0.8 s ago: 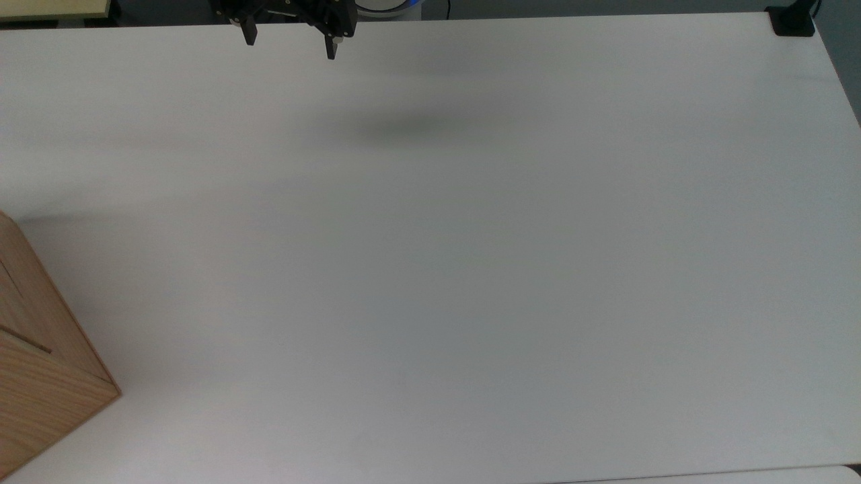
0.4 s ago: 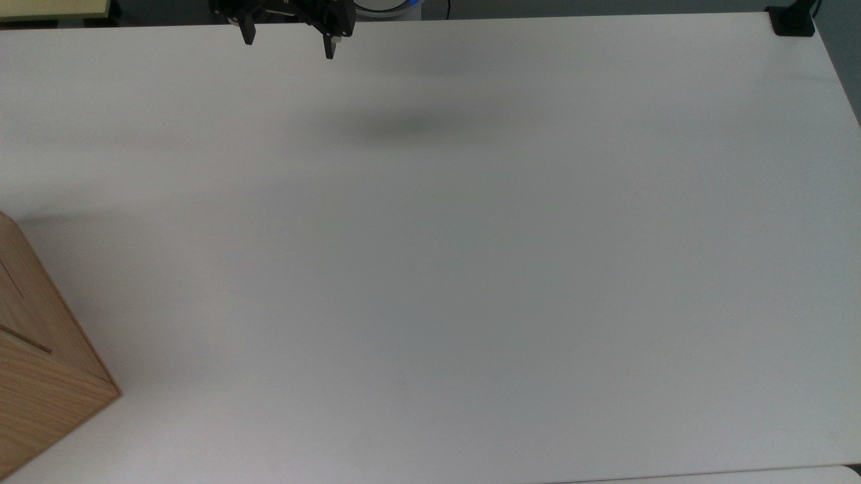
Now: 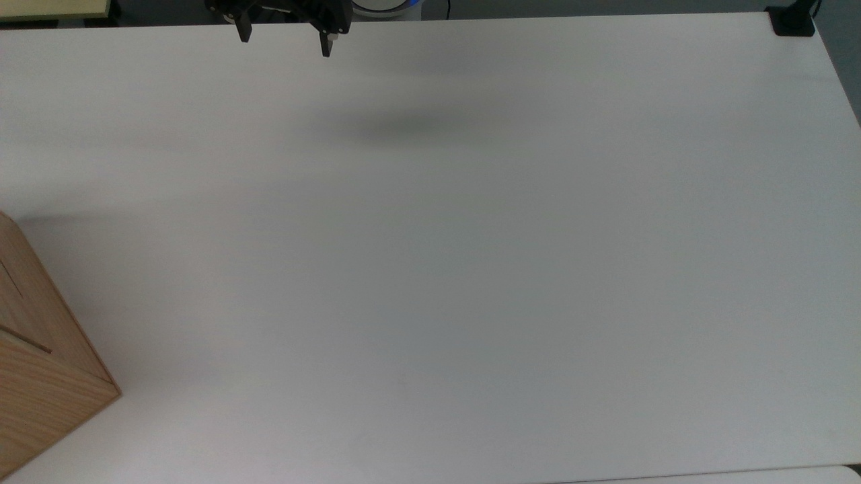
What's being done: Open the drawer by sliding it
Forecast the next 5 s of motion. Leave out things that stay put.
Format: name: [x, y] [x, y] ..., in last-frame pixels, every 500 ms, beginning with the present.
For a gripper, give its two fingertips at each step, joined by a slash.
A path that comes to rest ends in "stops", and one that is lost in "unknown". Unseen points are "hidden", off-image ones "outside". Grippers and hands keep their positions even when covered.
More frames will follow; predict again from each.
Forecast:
wooden drawer with black handle: [12, 311] [12, 311] [12, 311] [12, 311] [12, 311] [12, 311] [12, 311] [14, 308] [26, 279] [36, 251] [36, 251]
gripper: [250, 39]/[324, 53] [251, 49]/[325, 61] [179, 97]/[261, 97] [34, 174]/[119, 174] outside/[61, 228] outside/[15, 221] outside outside [6, 184]/[23, 185] [72, 115]/[72, 115] [115, 113]/[121, 113]

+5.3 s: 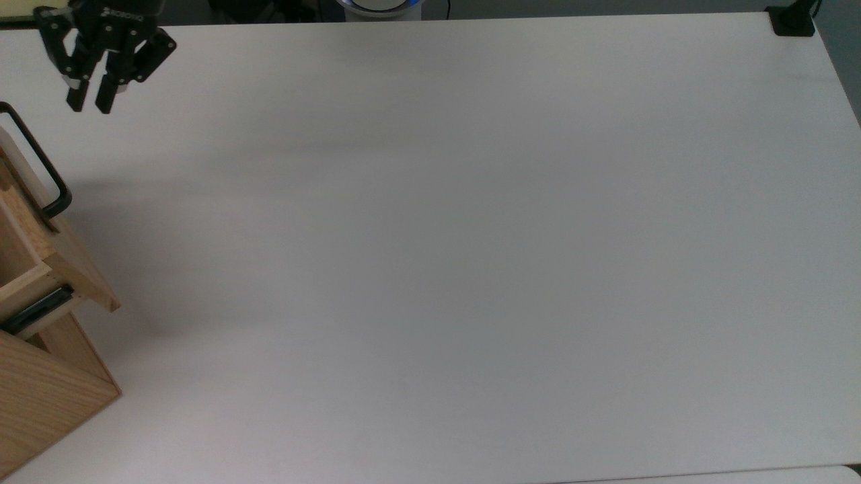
gripper: [74, 109]/[99, 111] [16, 139]/[43, 141] [20, 152]/[34, 153] [13, 151]/[39, 153] [19, 151]/[32, 152] [34, 146]/[38, 146] [80, 142]/[81, 142] [236, 97]/[251, 97] [278, 89]/[307, 92] [286, 61]/[357, 71] [286, 60]/[358, 72]

